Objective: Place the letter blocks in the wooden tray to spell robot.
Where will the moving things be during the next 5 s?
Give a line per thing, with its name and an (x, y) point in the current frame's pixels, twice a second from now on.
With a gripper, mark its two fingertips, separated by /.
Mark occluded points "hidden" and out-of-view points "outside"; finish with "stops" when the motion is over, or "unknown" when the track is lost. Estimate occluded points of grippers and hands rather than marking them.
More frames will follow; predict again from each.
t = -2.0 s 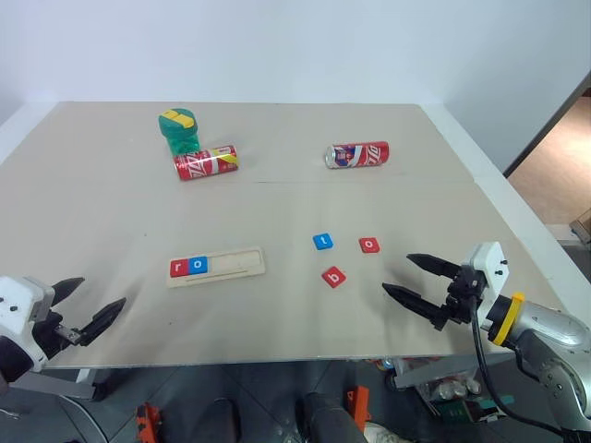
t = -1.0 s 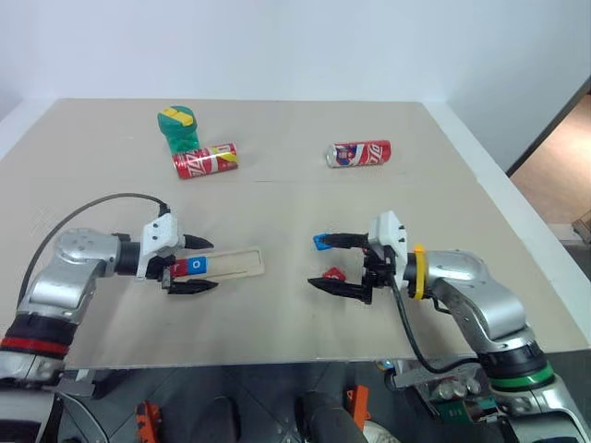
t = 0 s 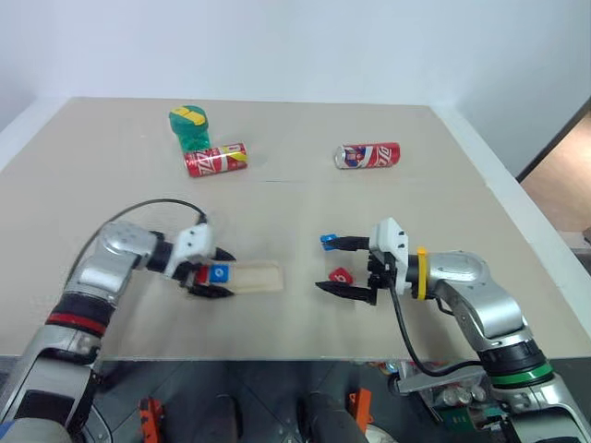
wooden tray: (235, 278) (268, 288) (268, 288) (260, 285) (263, 279) stops
red letter r block: (200, 274) (233, 283) (232, 285) (223, 284) (229, 273) (227, 271) (232, 270) (231, 270) stops
blue letter o block: (219, 273) (252, 284) (250, 284) (240, 282) (247, 274) (247, 273) (250, 271) (249, 271) stops
red letter b block: (341, 278) (340, 276) (340, 276) (342, 278) (340, 277) (339, 277) (343, 276) (344, 277) (342, 277) (340, 281) (333, 287)
left gripper: (236, 259)/(235, 293) (270, 271)/(268, 305) (267, 270)/(268, 304) (258, 265)/(259, 302) (267, 259)/(264, 296) (268, 231)/(270, 271) (258, 260)/(273, 300) (259, 254)/(281, 290) (274, 268)/(286, 311) (274, 271)/(285, 316) (260, 268)/(277, 311)
right gripper: (324, 243)/(315, 283) (335, 249)/(335, 291) (327, 249)/(328, 289) (326, 241)/(306, 274) (338, 244)/(312, 269) (349, 264)/(319, 284) (347, 269)/(331, 274) (349, 270)/(333, 275) (340, 259)/(337, 290) (333, 262)/(334, 297) (328, 275)/(324, 297)

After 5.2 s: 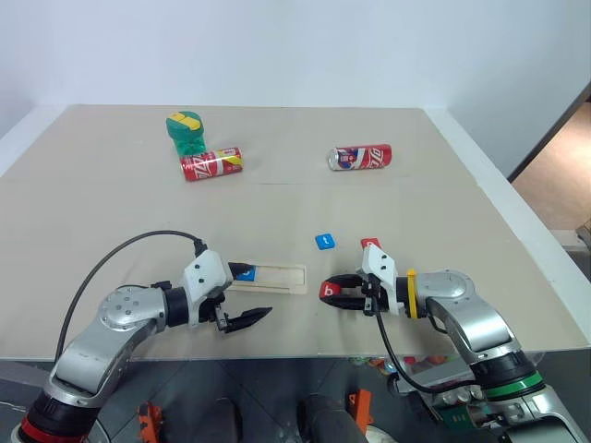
red letter b block: (330, 291) (294, 272) (267, 275) stops
red letter o block: (370, 245) hidden hidden hidden (375, 246) (375, 246) (369, 245) (355, 258) (339, 271) stops
left gripper: (254, 267)/(273, 308) (221, 258)/(247, 289) (207, 258)/(236, 286) (210, 261)/(239, 290) (228, 273)/(251, 308) (254, 270)/(274, 313) (267, 256)/(289, 296) (271, 260)/(292, 300) (269, 264)/(290, 305) stops
right gripper: (325, 281)/(319, 297) (290, 262)/(286, 280) (261, 265)/(259, 284) (256, 262)/(253, 287) (290, 229)/(279, 260) (356, 213)/(333, 230) (379, 238)/(357, 242) (361, 254)/(346, 259) (358, 247)/(333, 256) (362, 222)/(336, 246) (345, 247)/(334, 279)

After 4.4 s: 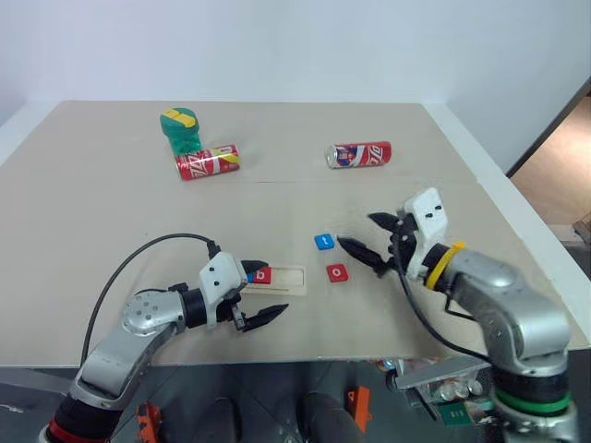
red letter o block: (337, 272) (338, 274) (339, 275) (332, 281) (319, 280) (284, 276) (281, 275) stops
left gripper: (269, 264)/(289, 305) (269, 267)/(290, 308) (270, 269)/(290, 311) (262, 263)/(284, 303) (252, 259)/(276, 296) (235, 262)/(261, 293) (233, 263)/(260, 294) (235, 261)/(262, 292) (238, 259)/(265, 290) (237, 259)/(264, 290) (230, 262)/(257, 292)
right gripper: (367, 215)/(336, 237) (350, 240)/(334, 270) (332, 265)/(332, 304) (331, 271)/(326, 300) (320, 271)/(312, 288) (284, 267)/(279, 285) (279, 266)/(274, 284) (277, 264)/(273, 284) (276, 263)/(271, 284) (277, 256)/(271, 278) (289, 237)/(275, 253)

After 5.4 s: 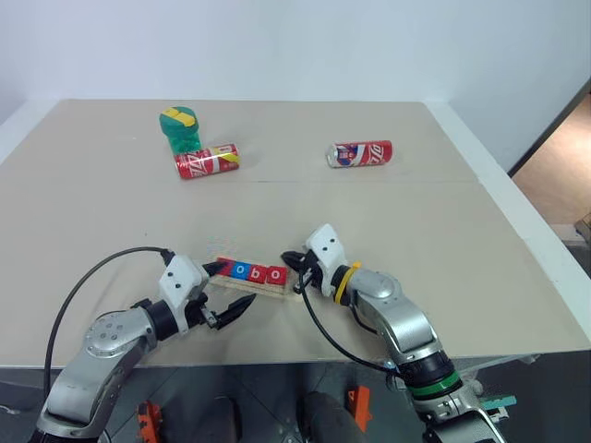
blue letter t block: hidden hidden (324, 241) (323, 241) (321, 241) (324, 240) (322, 241) (324, 269) (323, 275) (322, 276) (327, 277)
left gripper: (228, 263)/(257, 293) (230, 265)/(257, 296) (233, 264)/(260, 297) (240, 266)/(264, 303) (246, 269)/(269, 308) (243, 267)/(270, 303) (245, 264)/(271, 302) (244, 271)/(268, 310) (246, 269)/(270, 308) (254, 269)/(277, 310) (253, 272)/(277, 311)
right gripper: (284, 253)/(281, 256) (283, 251)/(279, 255) (285, 256)/(281, 262) (307, 239)/(296, 260) (324, 228)/(308, 258) (330, 235)/(301, 246) (329, 236)/(310, 242) (331, 267)/(315, 272) (329, 265)/(311, 278) (321, 253)/(317, 290) (315, 266)/(317, 298)

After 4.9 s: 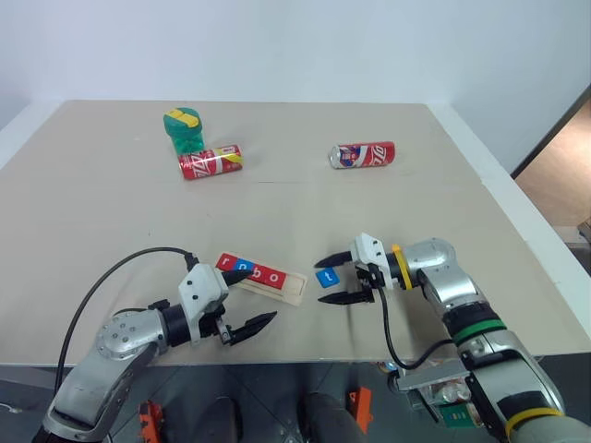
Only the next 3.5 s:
red letter r block: (226, 262) (224, 262) (222, 262) (223, 262) (223, 262) (221, 268) (226, 291) (226, 295)
blue letter o block: (244, 268) (242, 268) (240, 268) (239, 268) (239, 268) (238, 271) (244, 285) (245, 288)
blue letter t block: (327, 277) (325, 276) (324, 275) (313, 267) (300, 276) (290, 282) (298, 279) (299, 278)
left gripper: (254, 272)/(277, 312) (252, 271)/(276, 309) (249, 269)/(274, 307) (245, 267)/(270, 302) (240, 265)/(266, 299) (237, 263)/(263, 296) (237, 264)/(263, 297) (243, 271)/(266, 307)
right gripper: (314, 266)/(318, 299) (317, 266)/(315, 292) (321, 266)/(313, 284) (312, 258)/(302, 274) (297, 266)/(289, 284) (284, 271)/(276, 293) (292, 258)/(277, 291) (313, 271)/(304, 291)

